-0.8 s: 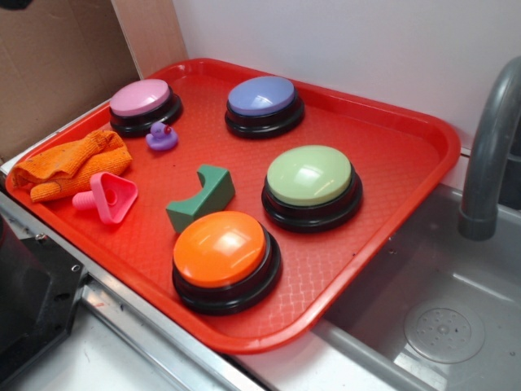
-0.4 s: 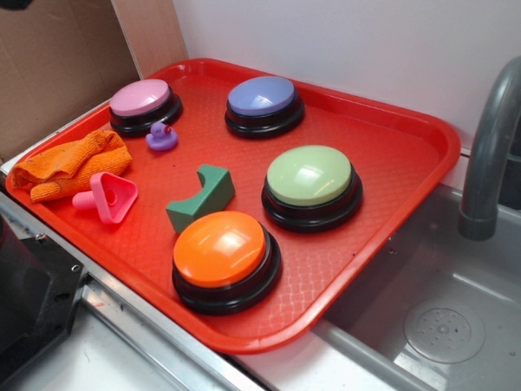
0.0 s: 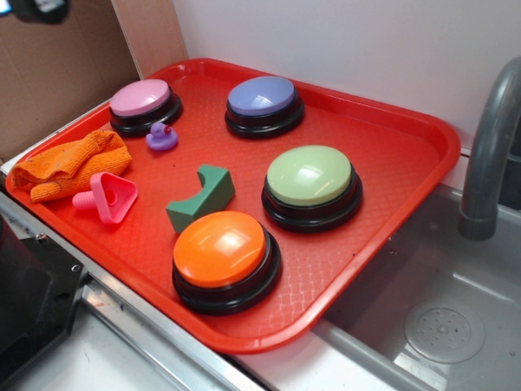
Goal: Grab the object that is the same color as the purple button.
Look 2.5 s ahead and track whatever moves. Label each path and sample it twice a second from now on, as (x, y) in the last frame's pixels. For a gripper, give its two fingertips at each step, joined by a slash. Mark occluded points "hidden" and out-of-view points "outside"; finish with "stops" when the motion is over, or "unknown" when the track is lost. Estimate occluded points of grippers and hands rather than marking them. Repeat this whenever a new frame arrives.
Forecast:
robot's right gripper: (15, 23)/(61, 27) (83, 61)/(135, 57) (117, 100)/(175, 93) (127, 130)/(183, 121) (138, 147)/(190, 136) (149, 149)/(188, 141)

